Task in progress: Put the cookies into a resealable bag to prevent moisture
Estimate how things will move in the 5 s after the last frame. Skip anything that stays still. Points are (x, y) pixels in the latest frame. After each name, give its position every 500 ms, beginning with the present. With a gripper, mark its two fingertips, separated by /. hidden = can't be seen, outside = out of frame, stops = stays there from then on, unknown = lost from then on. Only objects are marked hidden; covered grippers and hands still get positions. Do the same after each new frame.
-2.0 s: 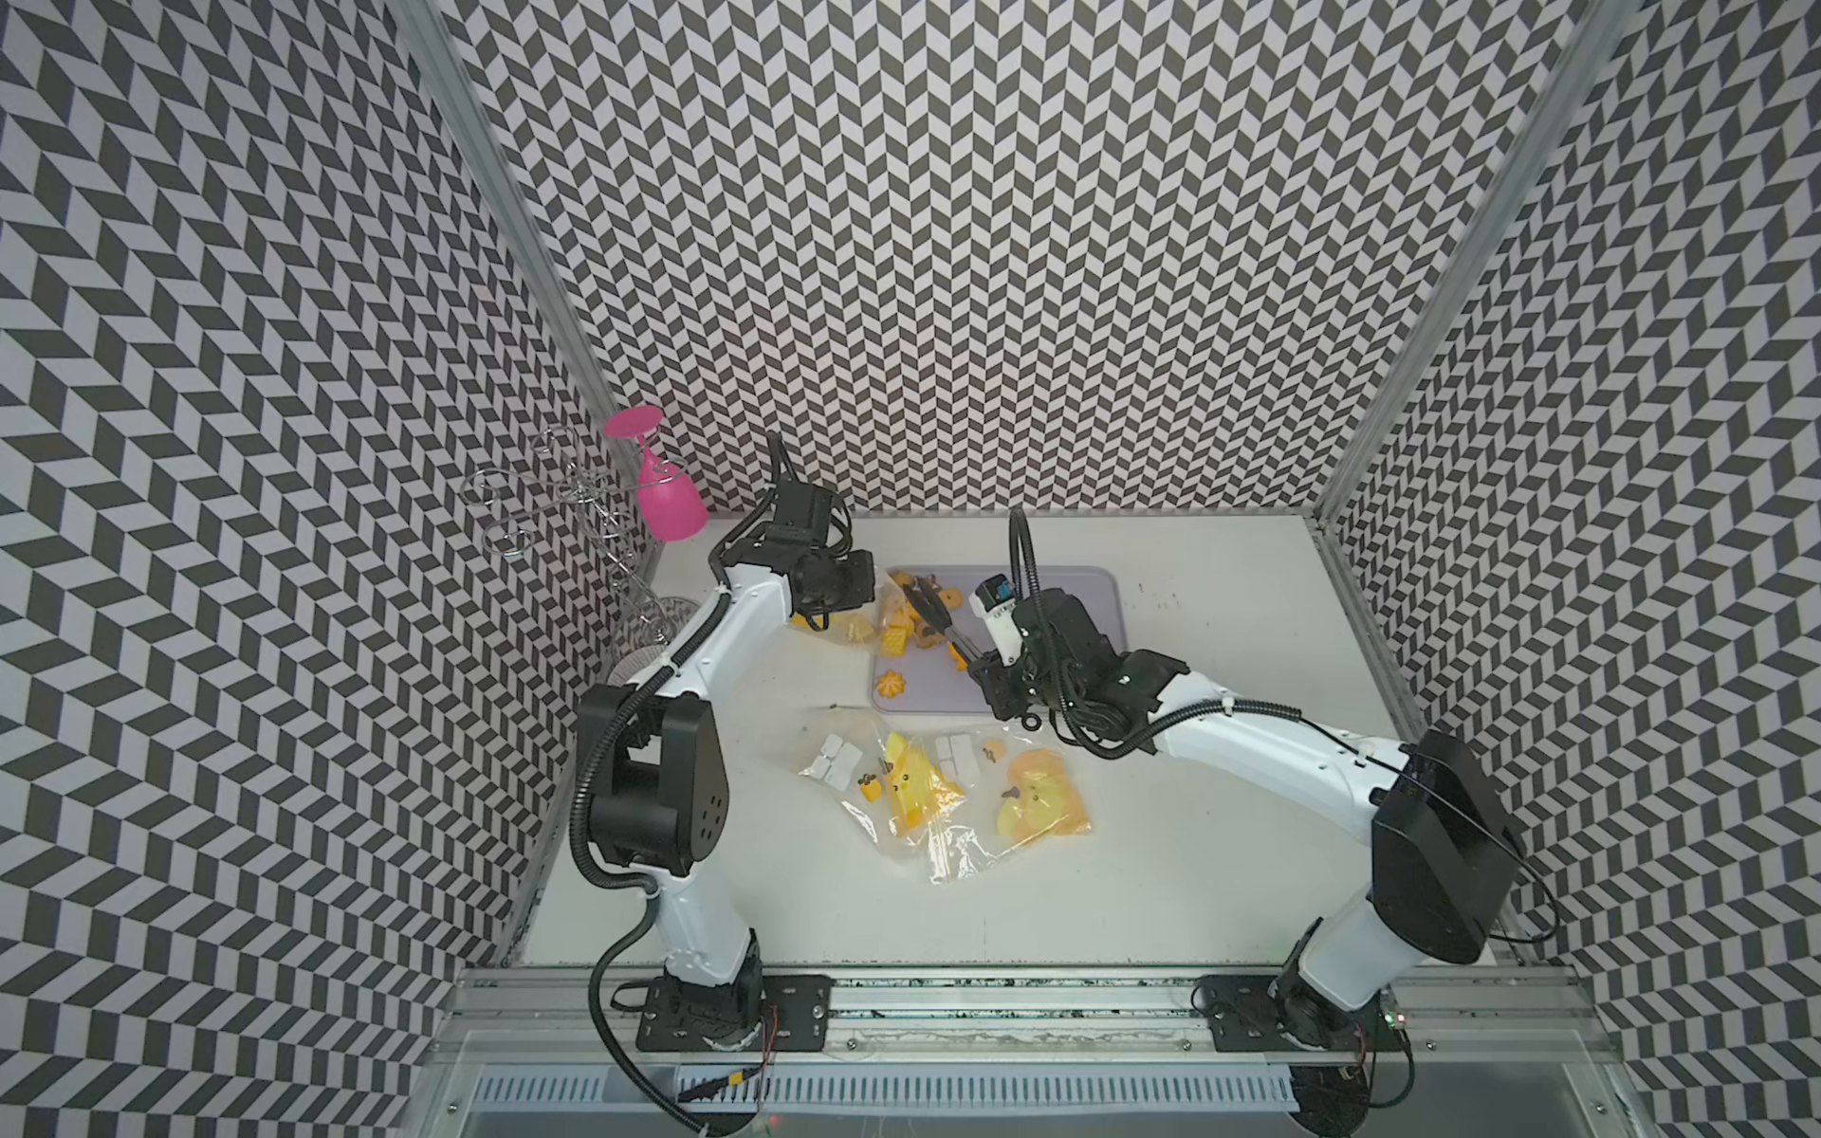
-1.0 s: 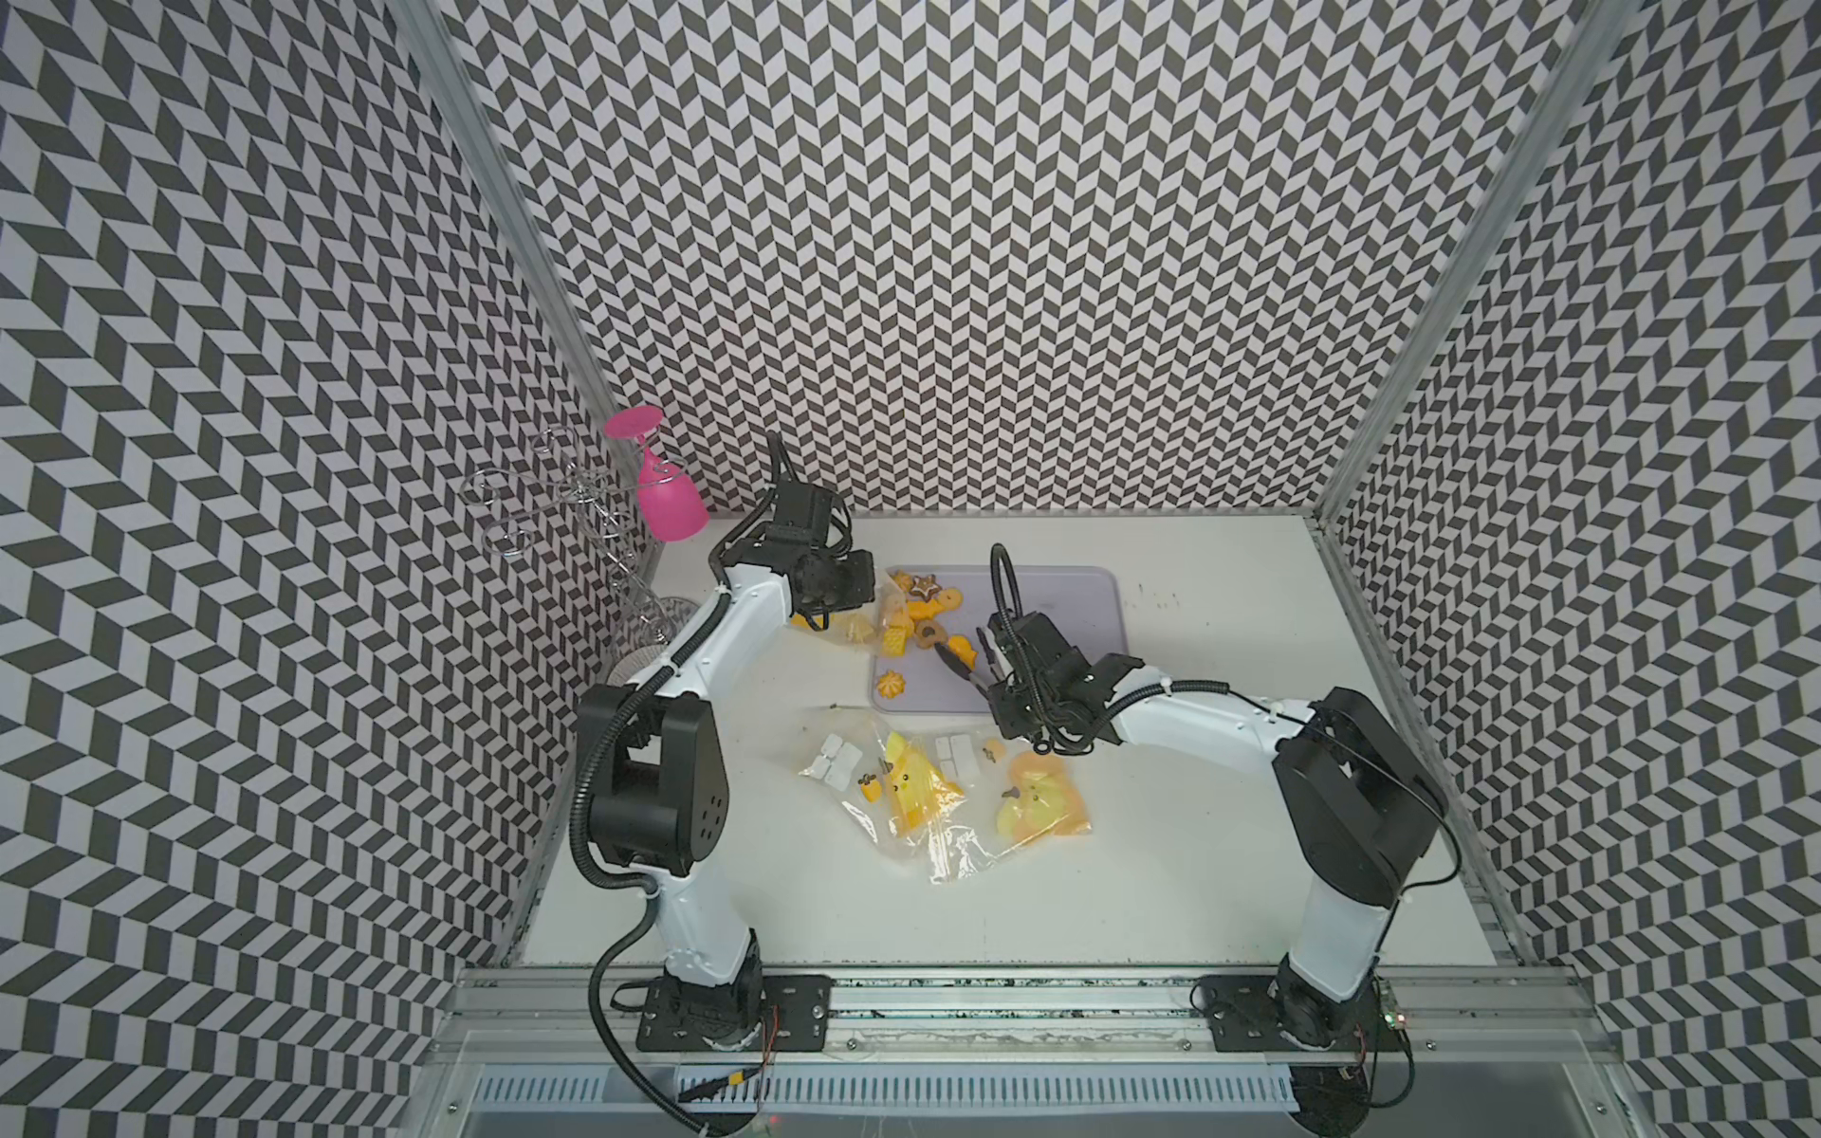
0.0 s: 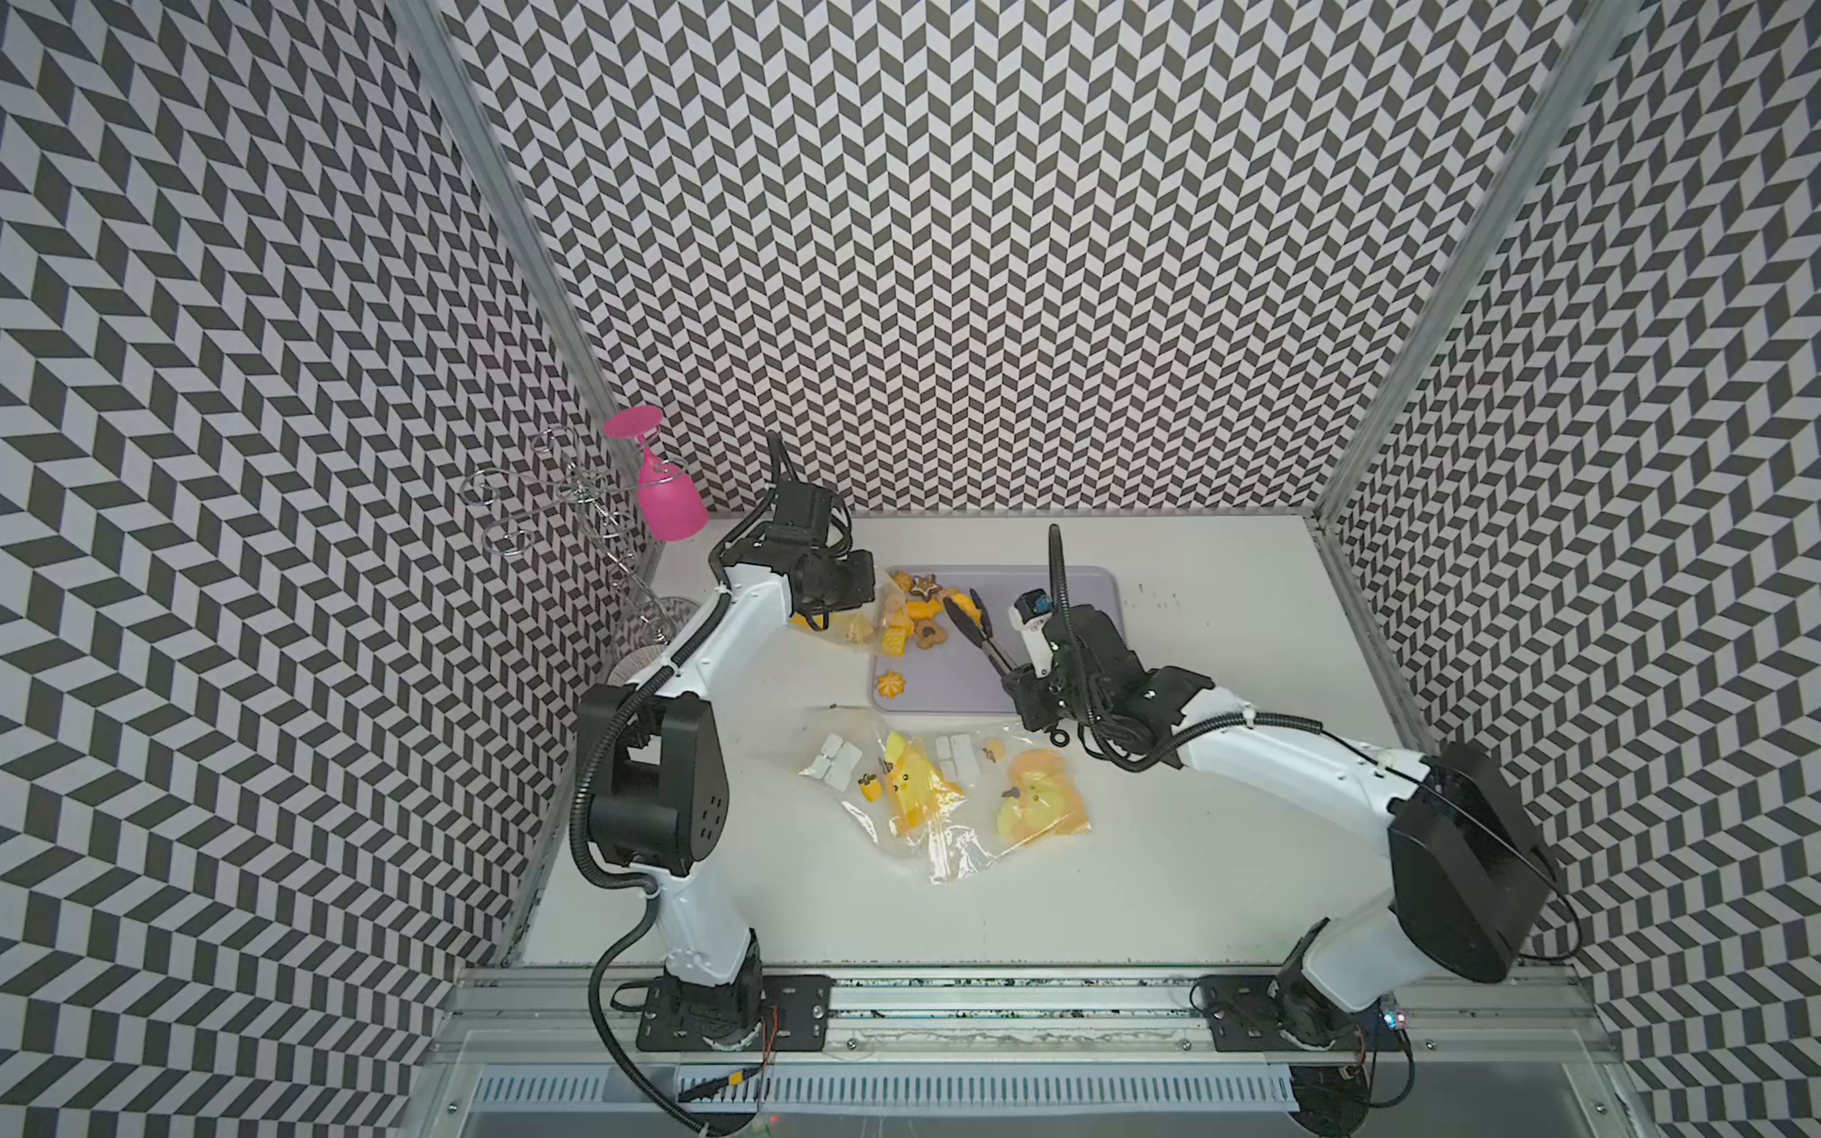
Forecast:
black-tipped metal tongs: (1002, 660) (956, 657) (939, 656) (925, 655) (934, 658) (979, 663) (984, 683) (972, 677) (966, 674) (979, 666) (982, 654)
small orange cookie: (965, 606) (905, 606) (886, 611) (869, 618) (863, 632) stops
small brown cookie: (928, 637) (928, 637) (928, 637) (928, 637) (928, 637) (928, 637) (928, 637) (928, 637) (930, 636) (942, 620) (937, 598)
right gripper: (1007, 683)/(1027, 671) (965, 677)/(982, 663) (950, 676)/(966, 661) (938, 675)/(954, 659) (945, 679)/(965, 660) (990, 688)/(1007, 671) (987, 700)/(1010, 686) (974, 692)/(996, 678) (968, 690)/(988, 677) (986, 687)/(1004, 675) (990, 678)/(1009, 666)

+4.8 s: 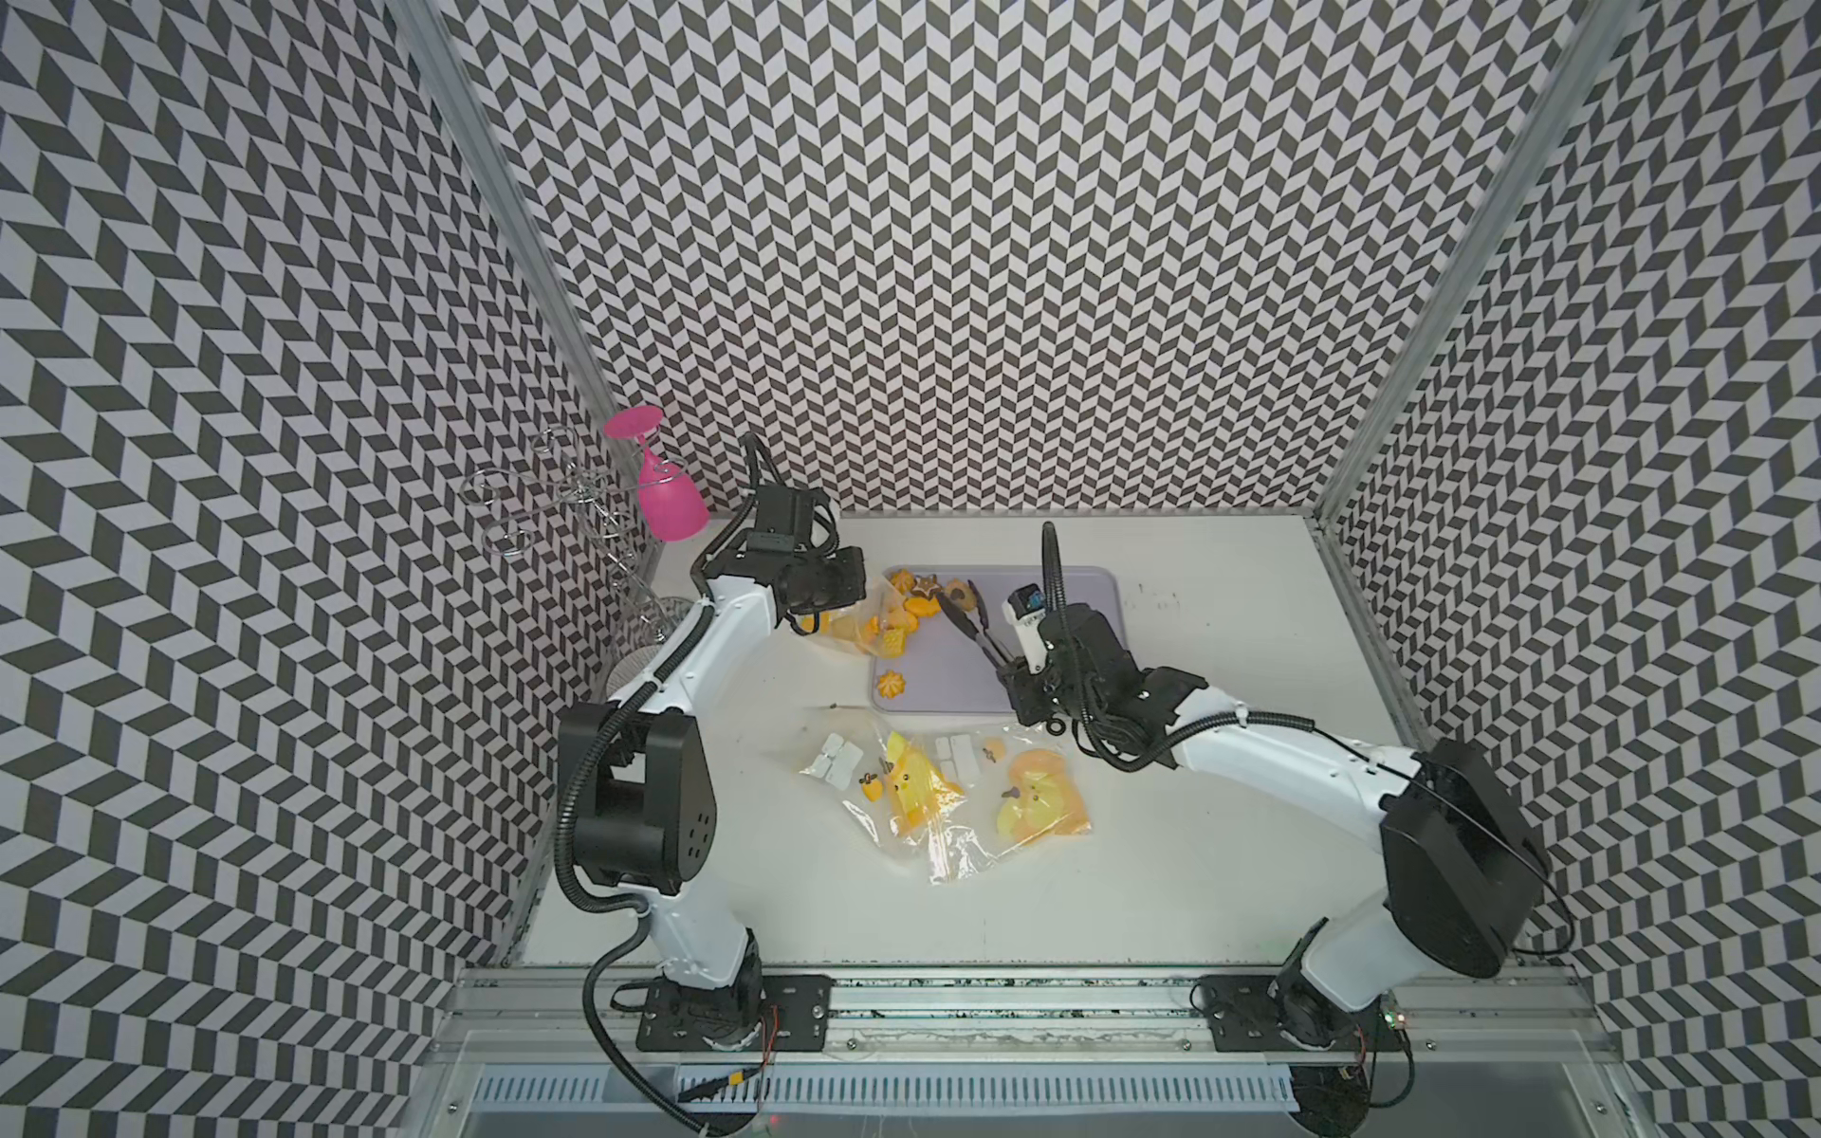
black-tipped metal tongs: (996, 654) (960, 654) (942, 671) (922, 654) (925, 649) (962, 662) (1074, 694) (1164, 740) (1165, 738) (1184, 743) (1184, 743)
clear resealable bag with yellow print: (856, 626) (856, 626) (856, 626) (856, 626) (856, 626) (858, 626) (859, 626) (859, 623) (933, 629) (1110, 671) (1124, 777)
small orange cookie: (862, 634) (860, 632) (859, 632) (859, 632) (859, 632) (863, 634) (865, 634) (865, 632) (940, 648) (1121, 711) (1132, 805)
small brown cookie: (956, 597) (909, 600) (891, 632) (868, 615) (868, 629) (872, 633) (874, 634) (874, 632) (944, 643) (1112, 694) (1135, 785)
left gripper: (856, 597)/(862, 592) (861, 600)/(867, 594) (862, 600)/(868, 595) (865, 600)/(871, 595) (865, 600)/(871, 595) (865, 600)/(871, 595) (865, 600)/(871, 595) (862, 595)/(868, 589) (923, 597)/(929, 591) (1090, 632)/(1096, 626) (1075, 703)/(1081, 697)
right gripper: (1004, 680)/(1024, 669) (969, 675)/(986, 661) (953, 688)/(967, 674) (936, 674)/(950, 660) (933, 671)/(956, 652) (970, 685)/(989, 669) (1072, 722)/(1093, 712) (1155, 762)/(1175, 757) (1164, 748)/(1186, 728) (1201, 720)/(1215, 671) (1189, 731)/(1195, 680)

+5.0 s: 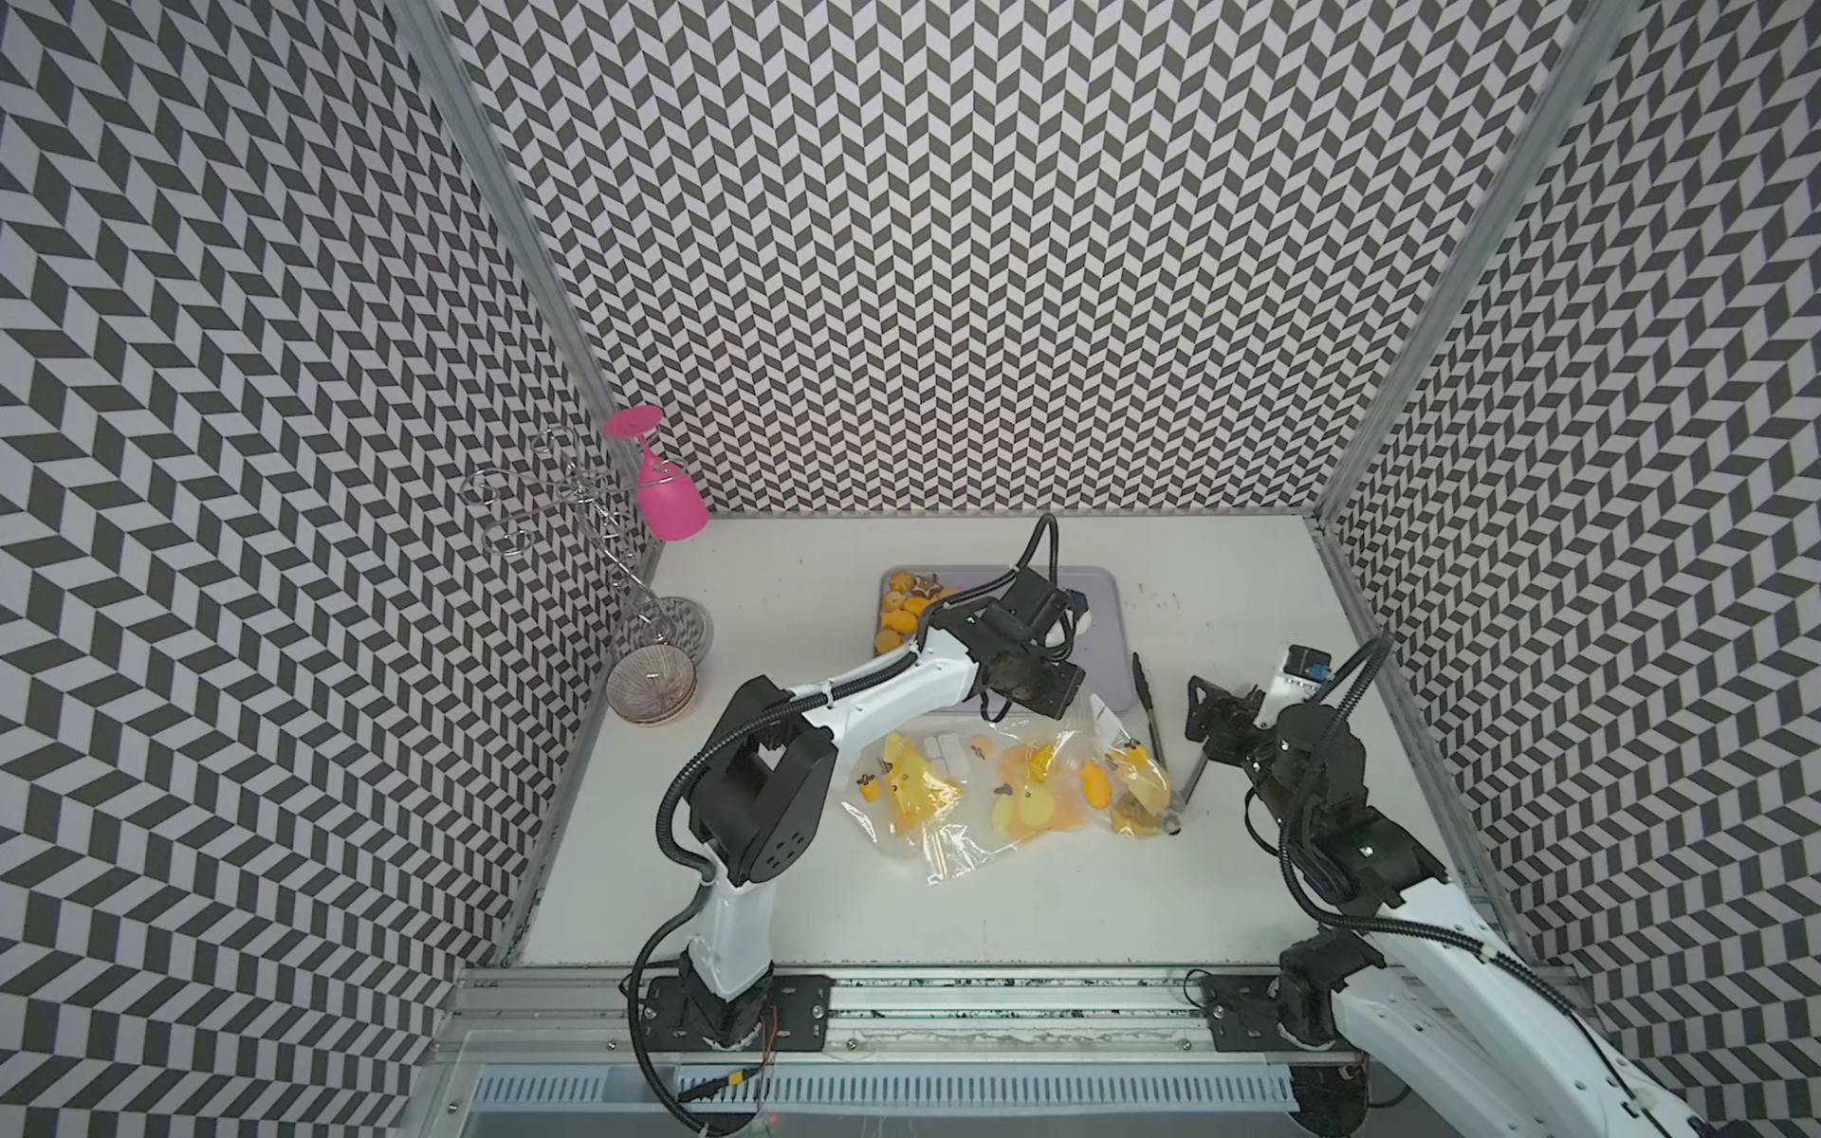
clear resealable bag with yellow print: (1124, 777) (1121, 768) (1100, 753) (1080, 739) (1067, 734) stops
small orange cookie: (1132, 805) (1124, 797) (1100, 777) (1076, 758) (1056, 748) stops
small brown cookie: (1135, 785) (1132, 777) (1114, 766) (1096, 756) (1078, 748) stops
right gripper: (1189, 731)/(1195, 680) (1167, 748)/(1155, 694) (1150, 759)/(1135, 703) (1130, 772)/(1112, 714) (1093, 797)/(1064, 737) (1073, 790)/(1064, 732) (1099, 767)/(1100, 707) (1101, 762)/(1096, 703) (1101, 762)/(1093, 703) (1078, 762)/(1064, 717) (1104, 760)/(1110, 711)

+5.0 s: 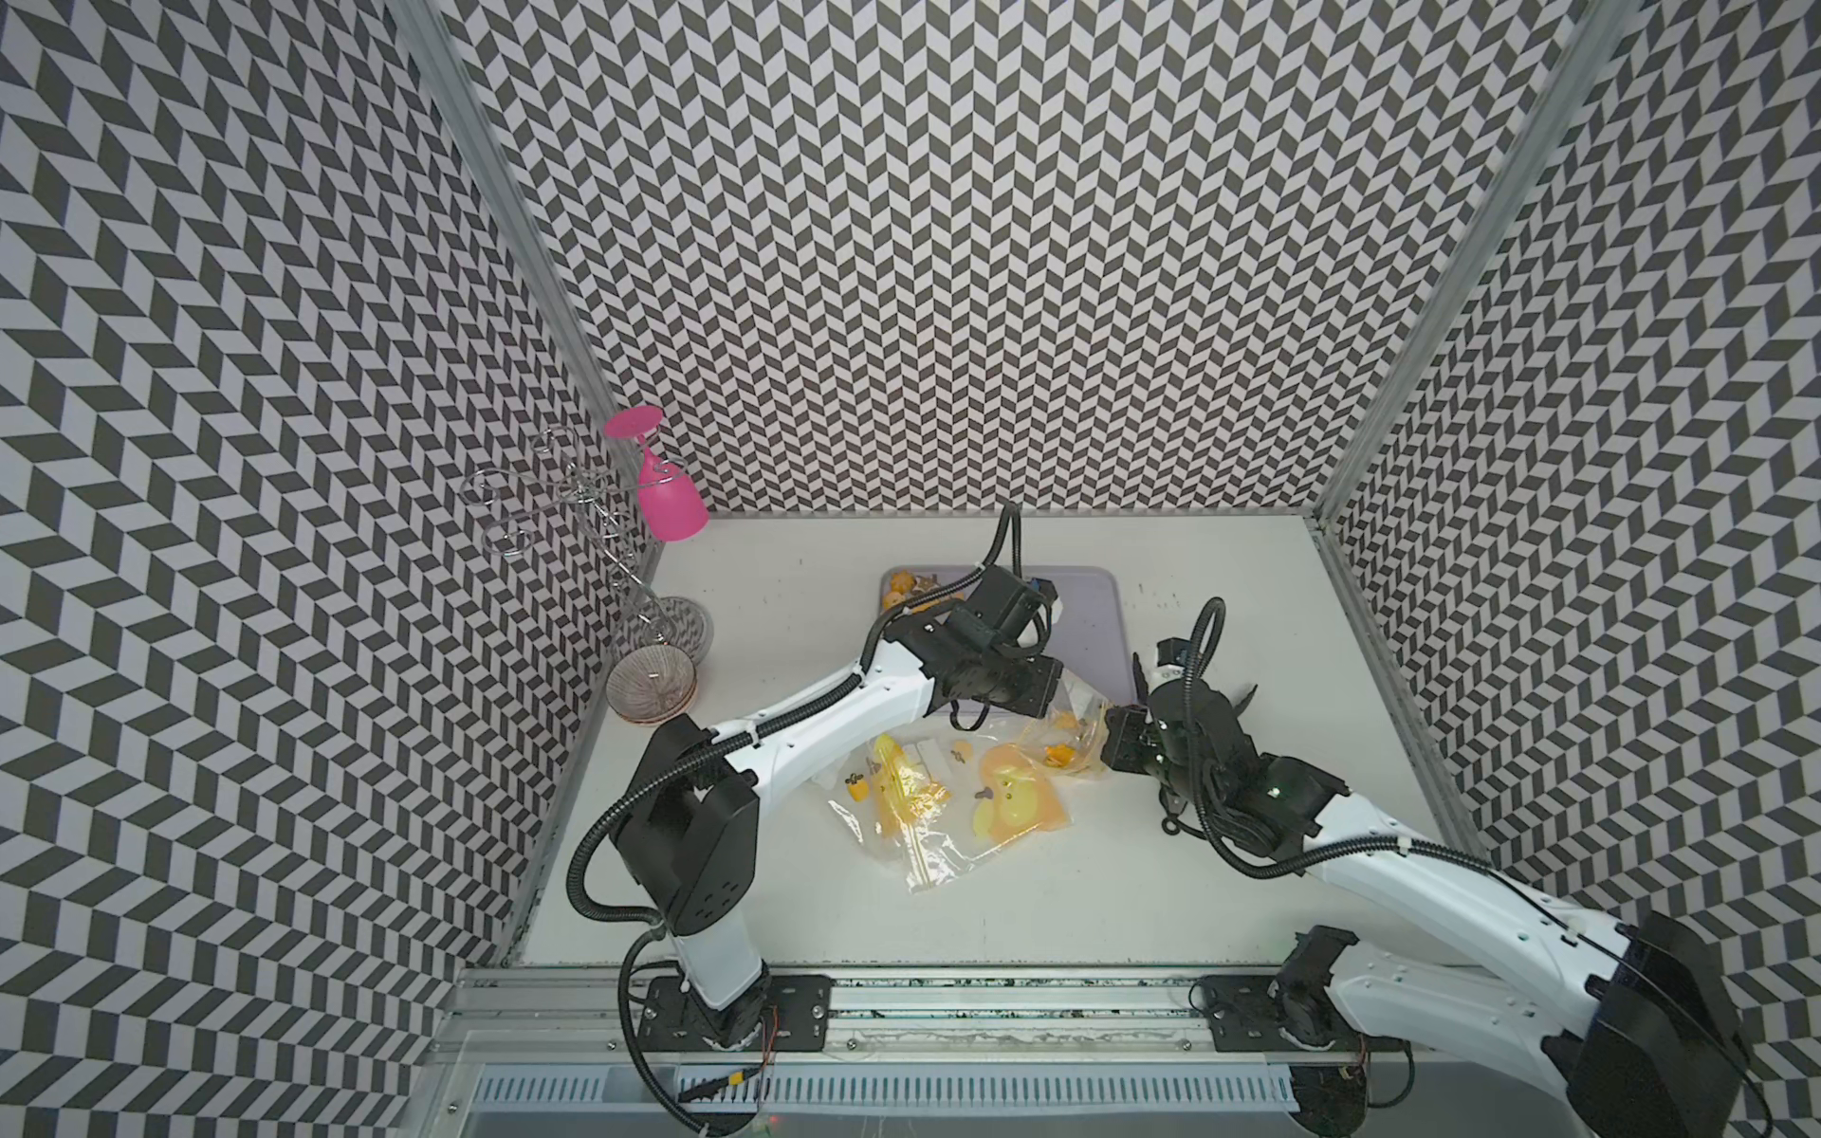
clear resealable bag with yellow print: (1061, 731) (1073, 728) (1075, 769) (1073, 777) (1074, 777) (1074, 779) (1075, 780) (1077, 779) (1078, 777) stops
small orange cookie: (1059, 754) (1064, 751) (1059, 796) (1059, 807) (1062, 808) (1066, 808) (1070, 808) (1073, 806) (1076, 804) (1080, 801) (1087, 792)
small brown cookie: (1073, 748) (1081, 745) (1074, 788) (1073, 799) (1075, 799) (1078, 799) (1081, 799) (1082, 797) (1083, 795) (1085, 792) (1093, 784)
left gripper: (1053, 697)/(1059, 691) (1036, 717)/(1056, 680) (1000, 802)/(1044, 739) (979, 810)/(1023, 737) (968, 801)/(1007, 727) (958, 792)/(993, 718) (947, 782)/(979, 708) (951, 784)/(982, 710) (954, 786)/(985, 712) (959, 793)/(991, 720) (973, 819)/(1011, 747)
right gripper: (1104, 760)/(1110, 711) (1118, 740)/(1127, 700) (1156, 699)/(1153, 667) (1114, 794)/(1083, 744) (1091, 815)/(1061, 764) (1079, 810)/(1057, 763) (1067, 805)/(1053, 762) (1078, 810)/(1070, 766) (1089, 815)/(1087, 769) (1100, 814)/(1103, 766) (1107, 785)/(1113, 739)

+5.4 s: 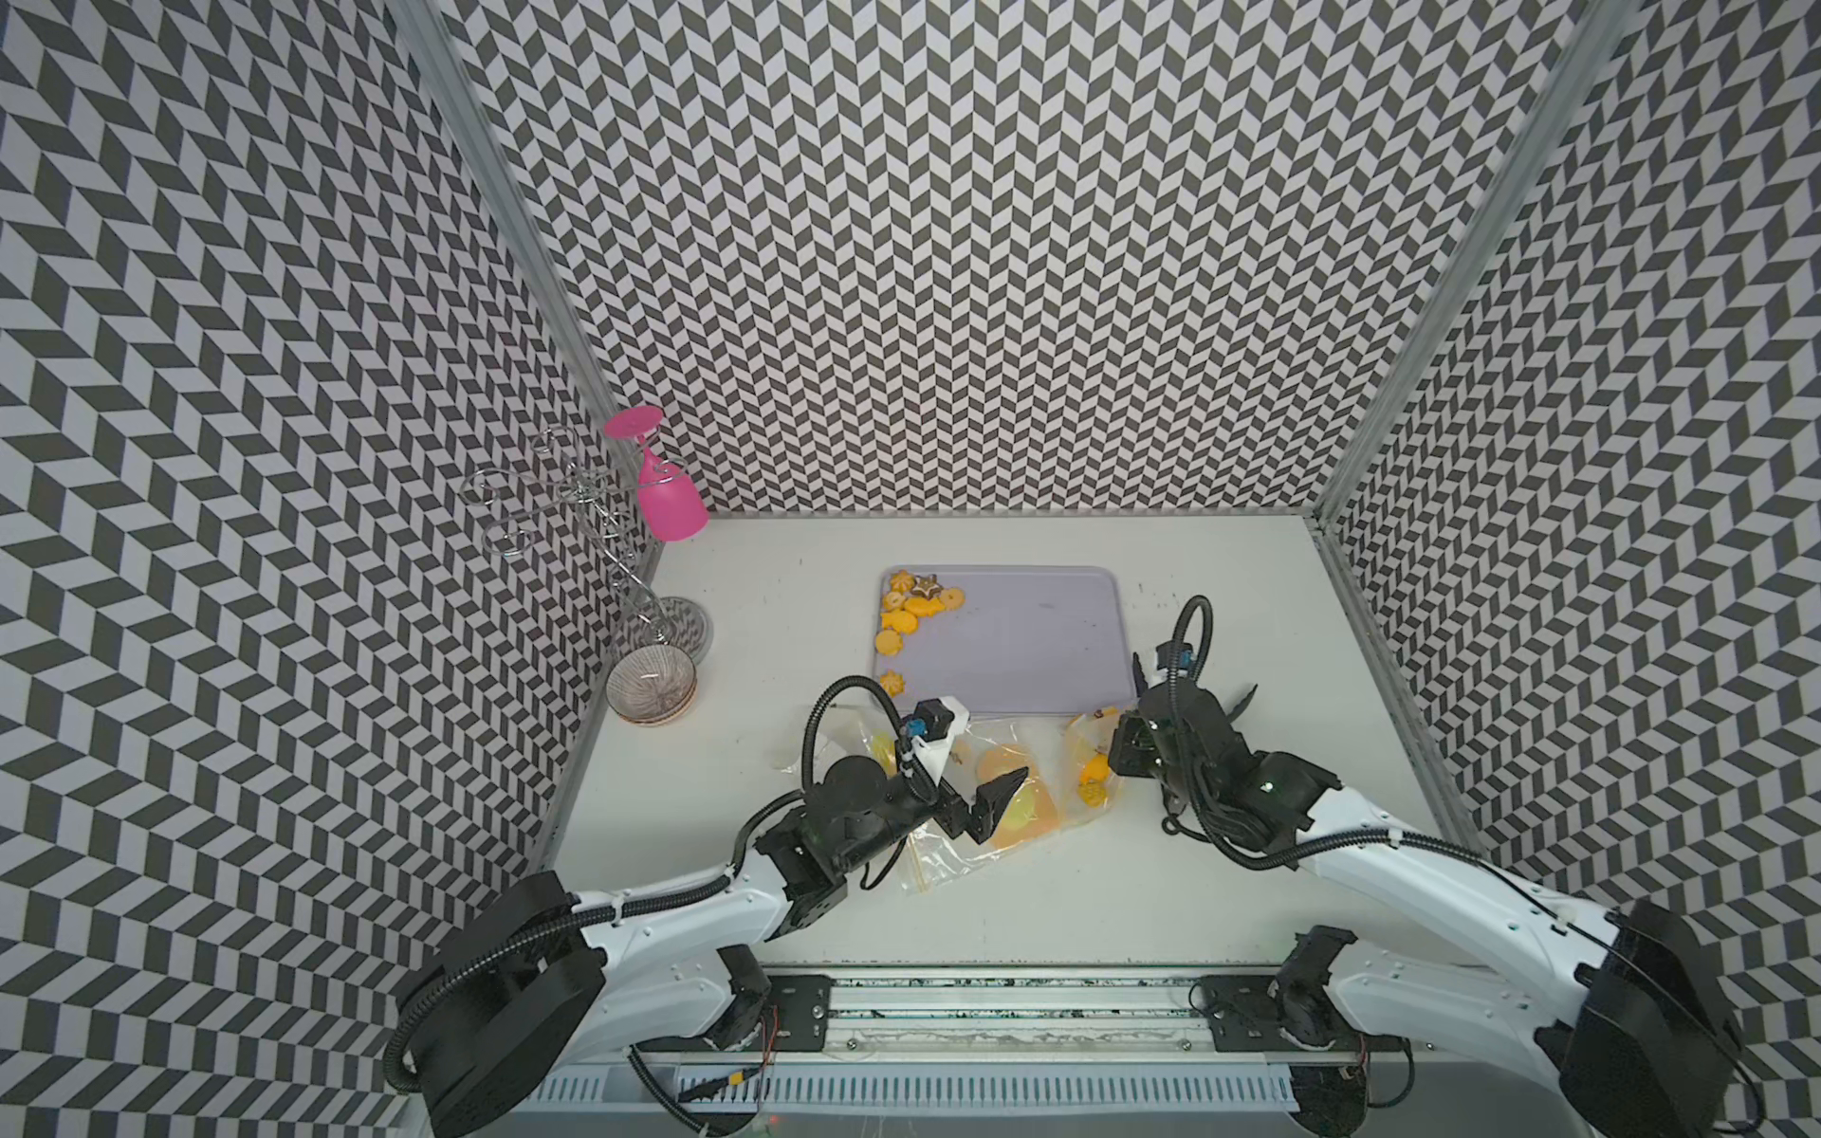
clear resealable bag with yellow print: (1093, 762) (1105, 763) (1111, 779) (1112, 782) (1112, 782) (1112, 782) (1112, 782) (1112, 777) (1110, 765) (1110, 745) (1110, 724)
small orange cookie: (1093, 785) (1109, 785) (1112, 804) (1112, 808) (1112, 808) (1112, 808) (1112, 808) (1112, 801) (1110, 783) (1106, 764) (1102, 744)
small brown cookie: (1098, 777) (1113, 775) (1117, 791) (1118, 794) (1118, 794) (1118, 794) (1118, 794) (1118, 788) (1116, 774) (1113, 755) (1110, 735)
left gripper: (984, 839)/(1027, 768) (1016, 817)/(1066, 794) (1054, 772)/(1107, 827) (1048, 759)/(1104, 827) (1035, 754)/(1093, 818) (1029, 749)/(1089, 809) (1026, 744)/(1086, 803) (1021, 743)/(1081, 801) (1012, 743)/(1074, 804) (1024, 745)/(1080, 803) (1041, 748)/(1088, 800)
right gripper: (1112, 762)/(1121, 717) (1140, 719)/(1145, 686) (1157, 694)/(1151, 671) (1187, 768)/(1188, 750) (1200, 830)/(1207, 815) (1178, 832)/(1184, 822) (1156, 827)/(1162, 819) (1149, 800)/(1155, 792) (1149, 745)/(1155, 737) (1146, 714)/(1152, 706) (1142, 688)/(1148, 682)

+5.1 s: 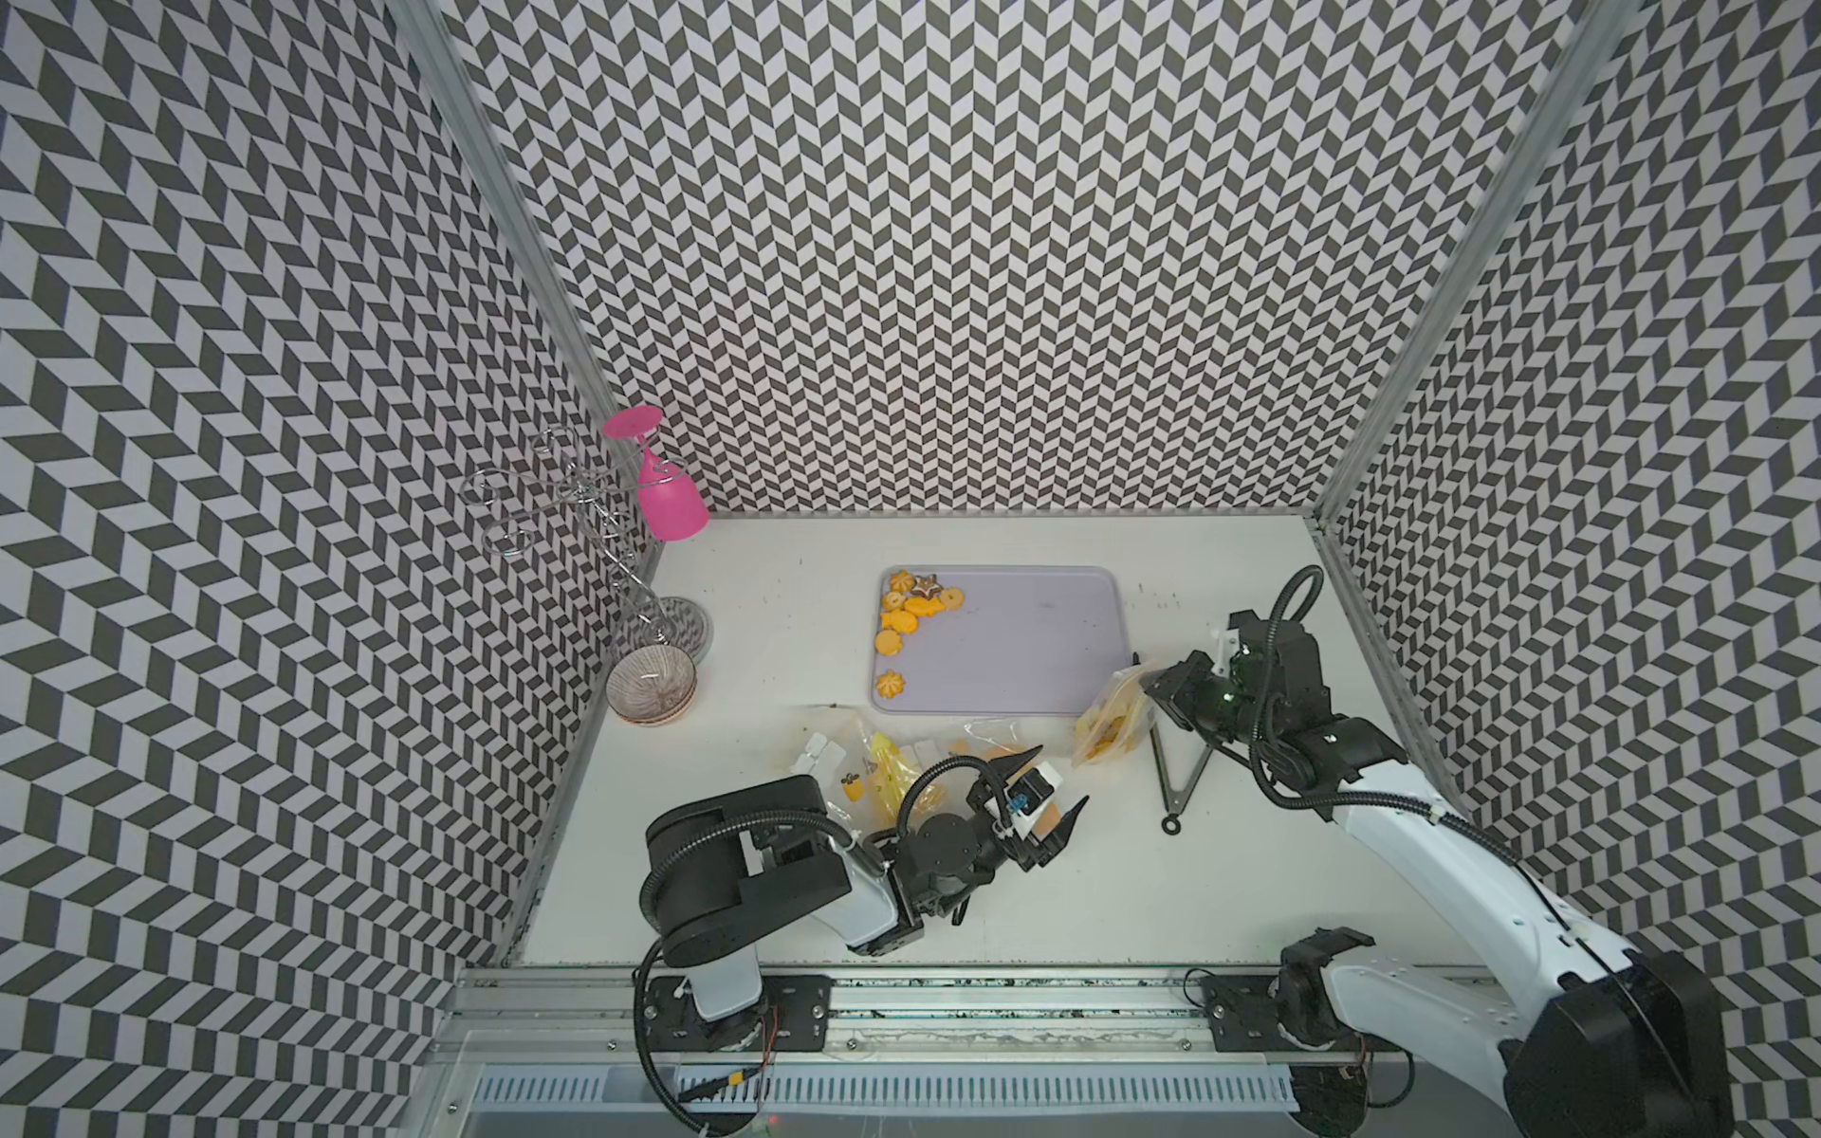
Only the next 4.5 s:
clear resealable bag with yellow print: (1110, 720) (1110, 720) (1107, 721) (1090, 726) (1076, 723) (1063, 721) stops
small orange cookie: (1101, 740) (1101, 740) (1097, 740) (1078, 744) (1060, 740) stops
small brown cookie: (1110, 731) (1110, 731) (1107, 733) (1093, 742) (1080, 740) stops
left gripper: (1044, 748)/(1090, 799) (1065, 755)/(1093, 784) (1075, 752)/(1088, 761) (1041, 713)/(1049, 713) (1021, 683)/(1027, 681) (1011, 671)/(1016, 672) (998, 662)/(1001, 667) stops
right gripper: (1141, 683)/(1147, 677) (1141, 683)/(1147, 677) (1148, 685)/(1151, 672) (1184, 696)/(1172, 645) (1196, 726)/(1176, 658) (1171, 760)/(1140, 699) (1148, 767)/(1110, 712) (1130, 752)/(1090, 703) (1122, 723)/(1096, 691) (1119, 701)/(1112, 688)

